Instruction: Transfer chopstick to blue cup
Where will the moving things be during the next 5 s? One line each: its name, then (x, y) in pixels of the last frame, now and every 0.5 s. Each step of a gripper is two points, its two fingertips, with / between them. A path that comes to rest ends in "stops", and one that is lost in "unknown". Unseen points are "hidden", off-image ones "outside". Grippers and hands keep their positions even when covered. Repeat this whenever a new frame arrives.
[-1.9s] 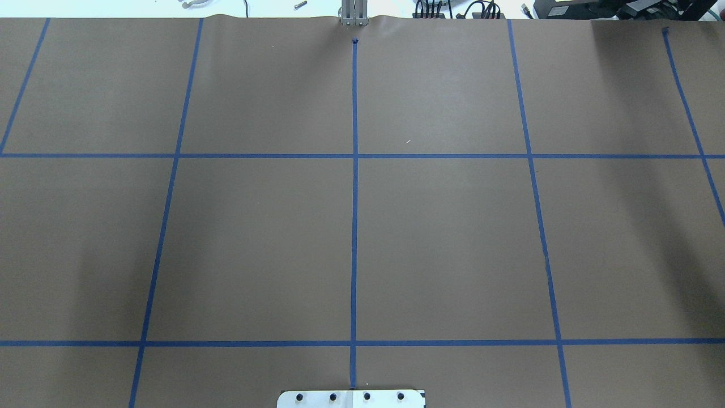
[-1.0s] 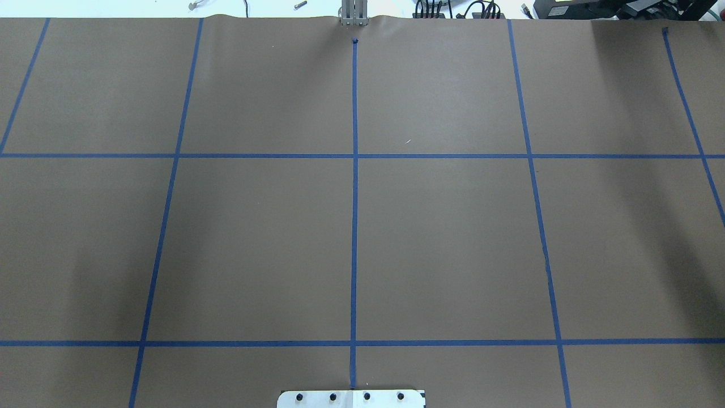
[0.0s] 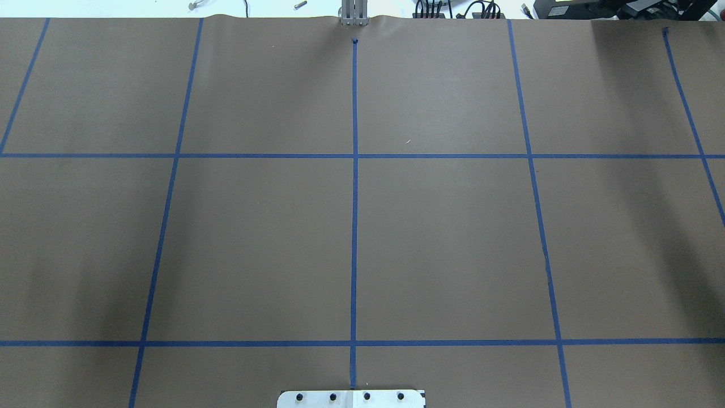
blue cup: hidden hidden hidden hidden hidden hidden hidden hidden (50, 141) (170, 158) (282, 150)
robot's left gripper: outside outside outside outside outside outside outside outside (18, 130)/(19, 130) (188, 149)/(190, 149) (304, 137)/(306, 136)

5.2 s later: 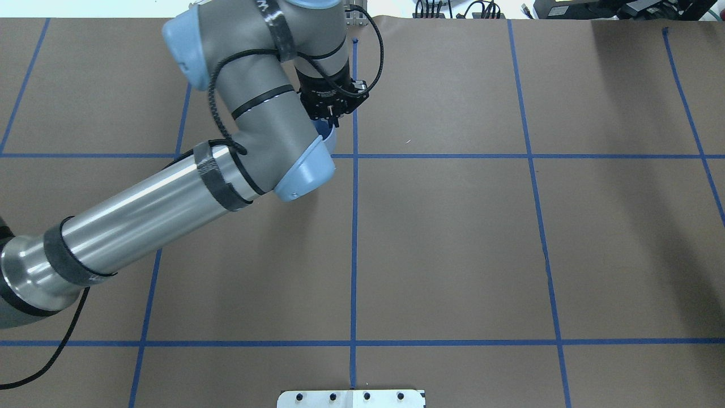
blue cup: (319, 136) (343, 153) (349, 160) (353, 164) (359, 168) (365, 171) stops
robot's left gripper: (332, 125)/(334, 125) (358, 146)/(360, 146) (363, 153)/(365, 153) (367, 157)/(369, 157) (374, 162)/(376, 161) (373, 170)/(387, 168) (340, 151)/(388, 141) (236, 139)/(287, 133) (219, 139)/(268, 136) stops
robot's right gripper: outside outside (724, 161)/outside (724, 163)/outside (724, 162)/outside (724, 162)/outside outside outside outside outside outside

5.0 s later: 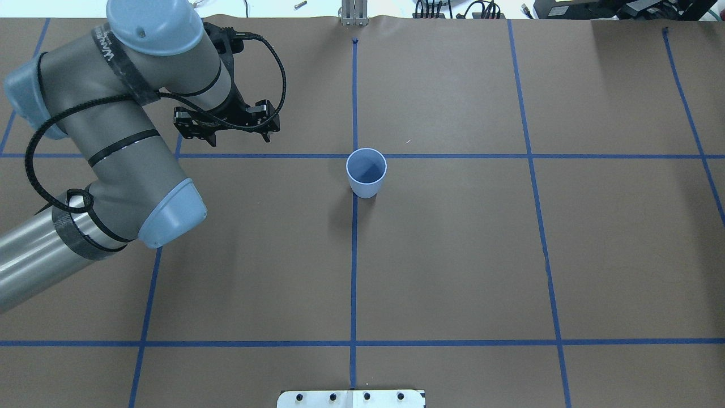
pink chopstick: hidden hidden hidden hidden hidden hidden hidden hidden hidden (606, 64) (486, 86)
robot's left gripper: (217, 141)/(266, 137) (218, 141)/(267, 138) (217, 141)/(266, 137) (218, 141)/(266, 138) (219, 141)/(268, 138) (220, 141)/(268, 137) (203, 137)/(252, 135) (143, 122)/(193, 126) (46, 101)/(98, 113) outside/(48, 114) outside/(36, 119)
robot's right gripper: outside outside outside outside outside outside outside outside outside (613, 56)/(618, 58) (487, 74)/(491, 77)

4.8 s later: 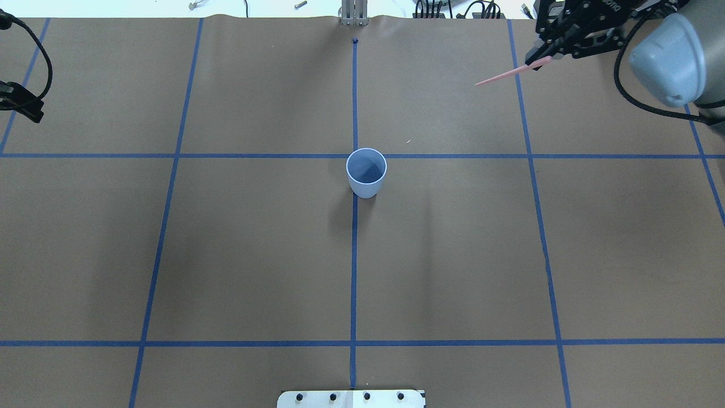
pink chopstick: (515, 71) (429, 115) (405, 137) (391, 145) (382, 153) (377, 164) (374, 175) (373, 181) stops
robot's left gripper: outside/(37, 117) outside/(35, 120) outside/(35, 120) outside/(37, 119) outside/(39, 120) outside/(39, 121) outside/(39, 121) outside/(38, 120) outside/(26, 113) outside outside
robot's right gripper: (523, 65)/(528, 68) (434, 101)/(439, 104) (405, 133)/(409, 135) (397, 136)/(401, 138) (385, 145)/(389, 147) (378, 148)/(389, 154) (384, 130)/(429, 153) (481, 113)/(523, 134) (602, 119)/(643, 130) (706, 148)/outside outside

